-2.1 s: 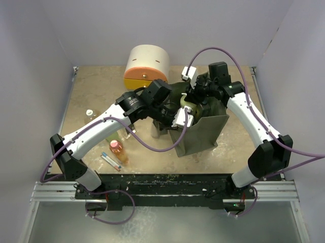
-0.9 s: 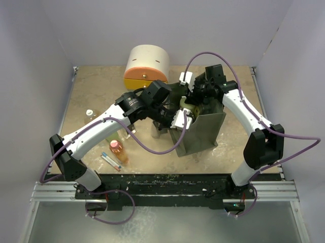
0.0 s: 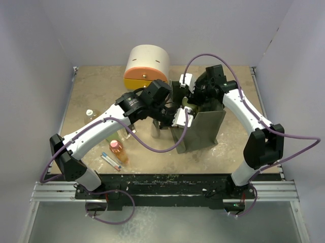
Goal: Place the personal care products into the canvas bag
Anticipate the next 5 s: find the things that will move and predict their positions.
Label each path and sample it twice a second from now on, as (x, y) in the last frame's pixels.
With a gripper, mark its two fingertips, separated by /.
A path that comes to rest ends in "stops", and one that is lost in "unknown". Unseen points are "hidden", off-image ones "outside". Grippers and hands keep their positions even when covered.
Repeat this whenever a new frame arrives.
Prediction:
robot's left gripper: (183, 128)/(183, 128) (183, 128)/(183, 128) (184, 127)/(184, 127) (184, 126)/(184, 126) (184, 125)/(184, 125) (185, 121)/(184, 126) (180, 113)/(176, 132) (155, 94)/(157, 116) (126, 91)/(136, 110) (111, 99)/(124, 114) (94, 101)/(111, 112)
robot's right gripper: (189, 101)/(190, 96) (189, 101)/(191, 96) (191, 105)/(194, 94) (189, 101)/(193, 92) (189, 97)/(192, 91) (186, 95)/(191, 86) (189, 94)/(195, 82) (194, 95)/(201, 82) (207, 92)/(221, 74) (216, 98)/(233, 80) (215, 99)/(232, 81)

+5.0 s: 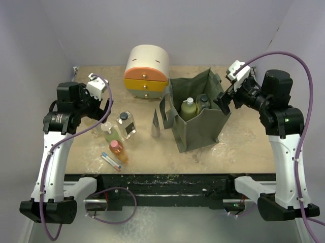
pale amber bottle with white cap: (94, 123) (94, 123) (94, 123) (95, 123) (101, 120) (110, 114) (120, 108) (130, 106) (133, 107) (136, 107) (137, 107)
robot's left gripper: (93, 101)/(111, 112) (80, 104)/(99, 110) (84, 111)/(100, 115) (89, 115)/(100, 119) (100, 113)/(108, 117) (107, 104)/(115, 109) (114, 99)/(121, 104) (129, 98)/(135, 105) (134, 98)/(140, 105) (133, 94)/(142, 105) (108, 77)/(124, 88)
robot's right gripper: (214, 99)/(231, 81) (209, 100)/(223, 82) (204, 101)/(216, 82) (200, 102)/(211, 83) (194, 104)/(203, 85) (193, 103)/(203, 84) (193, 105)/(203, 85) (194, 106)/(203, 87) (195, 107)/(204, 88) (193, 108)/(202, 88) (176, 105)/(181, 82)

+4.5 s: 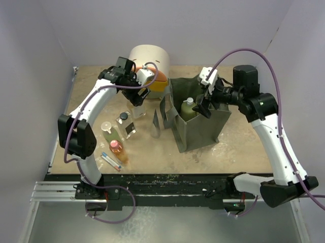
robot's left gripper: (132, 93)/(142, 104) (105, 76)/(121, 88) (75, 83)/(95, 87) (72, 87)/(92, 89) (71, 87)/(91, 89) (71, 88)/(91, 90) (71, 88)/(91, 90) stops
robot's right gripper: (193, 108)/(201, 88) (174, 105)/(179, 82) (143, 116)/(140, 94) (131, 122)/(127, 103) (127, 126)/(122, 109) (127, 129)/(123, 116) (130, 130)/(129, 119) (126, 130)/(127, 116) (127, 130)/(130, 116) (126, 128)/(129, 117) (129, 129)/(130, 121)

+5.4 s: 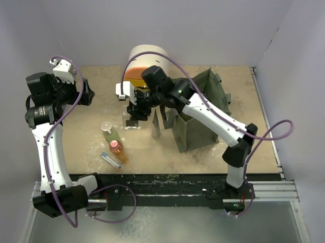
clear square bottle with dark cap: (132, 117) (143, 98) (172, 84) (208, 85) (209, 92) (207, 94) (204, 99) (205, 102) (203, 104) (200, 106) (202, 107)
robot's left gripper: (74, 90)/(94, 93) (86, 89)/(103, 94) (114, 85)/(127, 98) (147, 86)/(153, 106) (182, 101)/(181, 124) (199, 114)/(199, 129) (199, 129)/(199, 129) (197, 133)/(196, 133) (196, 134)/(196, 134) stops
robot's right gripper: (130, 118)/(130, 108) (139, 100)/(141, 88) (178, 73)/(184, 61) (205, 79)/(213, 71) (205, 87)/(213, 80) (204, 89)/(211, 83) (201, 96)/(208, 90) (202, 98)/(210, 93) (200, 105)/(206, 98) (198, 106)/(200, 97) (200, 107)/(199, 98)

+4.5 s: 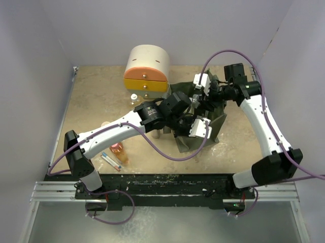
robot's left gripper: (195, 135)/(195, 135) (195, 135)/(195, 136) (196, 134)/(196, 135) (196, 134)/(196, 135) (197, 134)/(196, 136) (197, 134)/(197, 136) (197, 134)/(197, 136) (197, 134)/(196, 136) (197, 134)/(196, 136) (197, 133)/(196, 136) (197, 122)/(195, 136)
robot's right gripper: (198, 106)/(200, 97) (200, 107)/(200, 98) (205, 108)/(203, 99) (205, 113)/(203, 105) (206, 114)/(204, 105) (206, 114)/(204, 103) (207, 113)/(205, 101) (208, 111)/(205, 99) (207, 107)/(205, 94) (206, 103)/(205, 89) (203, 86)/(209, 69)

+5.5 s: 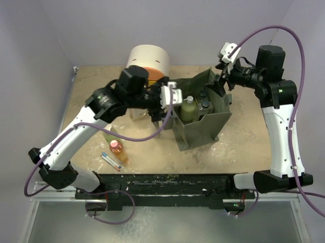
pale amber bottle with white cap: (137, 107) (137, 107) (137, 107) (137, 107) (136, 108) (136, 105) (147, 85) (162, 77) (185, 88) (194, 95) (198, 100)
robot's left gripper: (172, 95)/(174, 116) (132, 81)/(144, 97) (127, 91)/(139, 103) (132, 98)/(141, 109) (134, 101)/(140, 108) (131, 99)/(137, 106) (143, 74)/(150, 85) (157, 65)/(163, 78) (182, 77)/(187, 88) (195, 85)/(199, 94) (196, 92)/(200, 100)
robot's right gripper: (206, 84)/(216, 67) (208, 86)/(219, 70) (210, 90)/(222, 73) (209, 92)/(220, 75) (208, 93)/(219, 76) (208, 94)/(219, 77) (207, 94)/(217, 77) (209, 107)/(217, 90) (211, 117)/(217, 101) (212, 116)/(213, 112) (211, 118)/(211, 117)

